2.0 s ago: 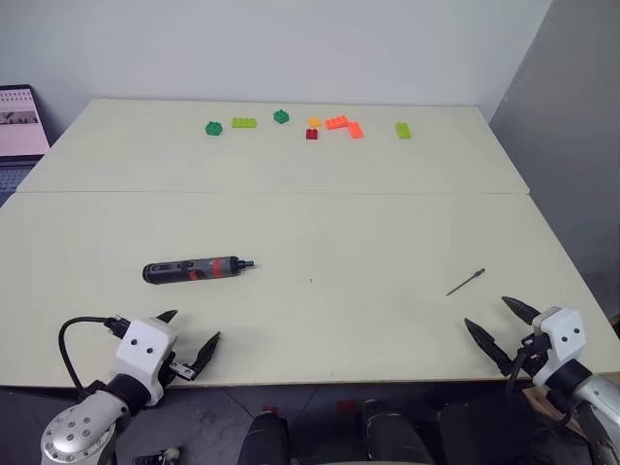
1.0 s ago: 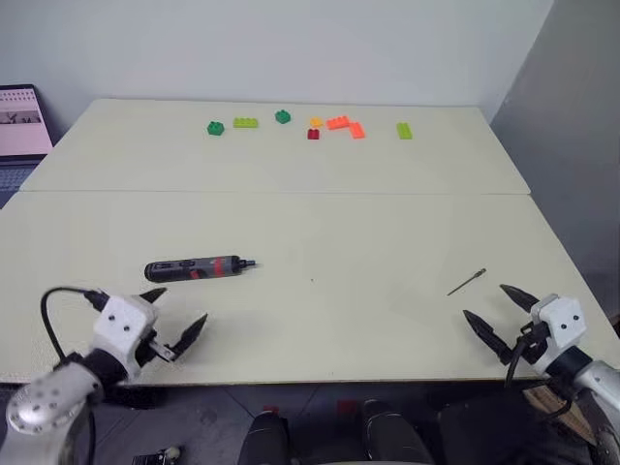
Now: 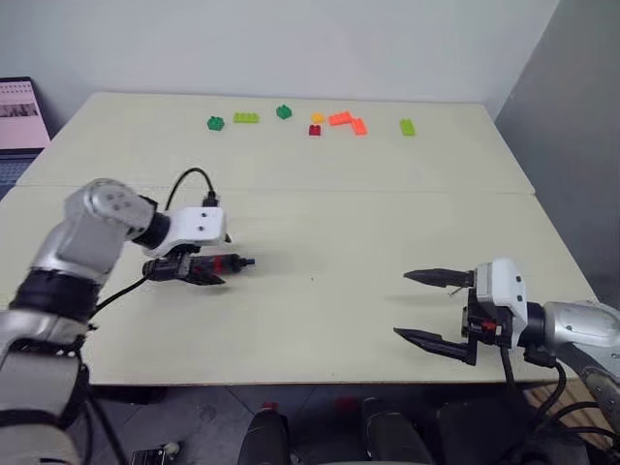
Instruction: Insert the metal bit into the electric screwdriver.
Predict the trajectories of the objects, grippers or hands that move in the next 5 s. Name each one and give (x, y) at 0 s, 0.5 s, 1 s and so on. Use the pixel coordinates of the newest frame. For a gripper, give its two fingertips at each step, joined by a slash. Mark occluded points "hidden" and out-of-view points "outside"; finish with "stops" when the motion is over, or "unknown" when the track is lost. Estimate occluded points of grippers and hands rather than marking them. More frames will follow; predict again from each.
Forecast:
black and red electric screwdriver: (195, 266) (195, 266) (196, 266) (201, 264) (202, 263) (261, 229) (304, 198) (291, 207) (292, 215) (313, 222) (335, 230)
long metal bit: (469, 281) hidden hidden hidden hidden hidden (481, 286) (479, 285) (478, 284) (475, 282) (473, 280)
left gripper: (232, 242)/(226, 282) (235, 246)/(232, 282) (237, 247)/(233, 283) (240, 253)/(240, 277) (240, 255)/(239, 273) (287, 205)/(296, 221) (316, 162)/(333, 177) (294, 173)/(311, 185) (290, 183)/(308, 195) (313, 190)/(331, 204) (337, 197)/(355, 213)
right gripper: (403, 275)/(393, 329) (392, 271)/(382, 325) (387, 274)/(377, 328) (387, 274)/(376, 328) (387, 275)/(377, 328) (406, 250)/(394, 305) (429, 221)/(413, 276) (427, 209)/(411, 264) (433, 213)/(423, 265) (449, 233)/(454, 280) (465, 254)/(484, 294)

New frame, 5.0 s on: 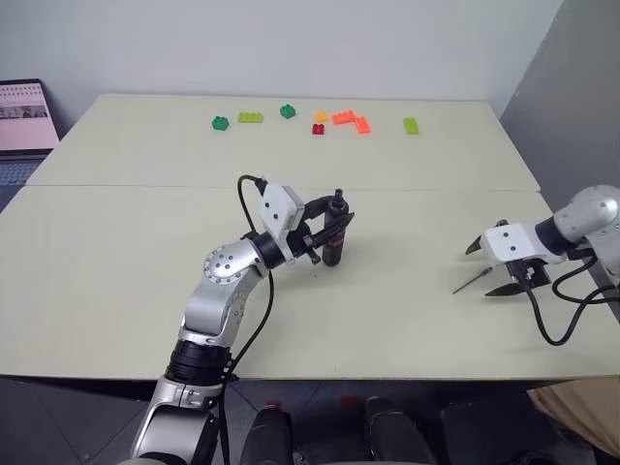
black and red electric screwdriver: (335, 230) (333, 231) (330, 232) (322, 221) (313, 210) (317, 216) (321, 216) stops
long metal bit: (473, 280) (472, 281) (469, 282) (445, 252) (396, 177) (365, 126) (347, 121) (327, 124) (326, 135) (326, 139) (327, 141)
left gripper: (337, 197)/(355, 213) (335, 199)/(352, 214) (333, 201)/(350, 216) (323, 189)/(341, 202) (311, 178)/(330, 188) (315, 185)/(334, 195) (319, 185)/(338, 194) stops
right gripper: (465, 254)/(484, 294) (469, 264)/(484, 289) (474, 272)/(478, 280) (451, 249)/(453, 254) (397, 187)/(397, 191) (360, 144)/(360, 148) (342, 140)/(342, 145) (324, 143)/(324, 147) (324, 151)/(324, 155) stops

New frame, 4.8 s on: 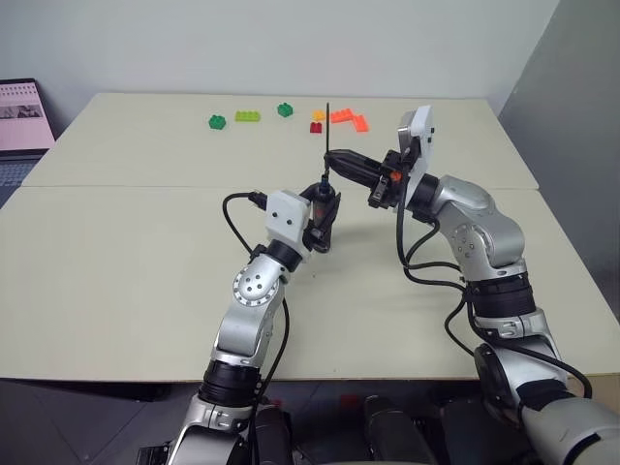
long metal bit: (327, 140) (326, 141) (325, 141) (326, 145) (327, 147) (333, 147) (340, 151) (337, 148) (342, 151) (347, 154) (342, 147)
right gripper: (324, 155)/(324, 159) (323, 155)/(323, 159) (323, 156)/(323, 160) (323, 158)/(323, 162) (323, 159)/(323, 163) (325, 160)/(325, 164) (326, 161)/(326, 166) (326, 159)/(326, 164) (332, 163)/(332, 168) (338, 167)/(338, 172) (333, 161)/(333, 166)

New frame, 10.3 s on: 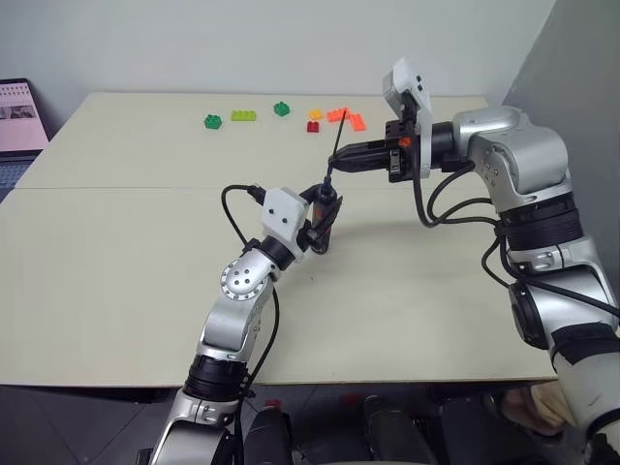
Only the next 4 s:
black and red electric screwdriver: (323, 216) (323, 216) (323, 216) (323, 216) (317, 208) (290, 169) (291, 197) (297, 208) (303, 216)
long metal bit: (337, 144) (336, 145) (330, 148) (330, 150) (334, 149) (350, 133) (356, 186) (363, 212) (368, 230)
left gripper: (324, 185)/(342, 197) (324, 185)/(342, 197) (324, 185)/(342, 197) (324, 185)/(342, 197) (322, 180)/(339, 192) (315, 152)/(323, 167) (290, 172)/(297, 198) (260, 170)/(271, 205) (215, 202)/(230, 241)
right gripper: (328, 159)/(328, 164) (327, 159)/(327, 164) (325, 162)/(325, 167) (328, 155)/(325, 170) (347, 152)/(341, 179) (428, 171)/(418, 201) (450, 181)/(436, 220) (464, 201)/(449, 246) (472, 218)/(458, 268)

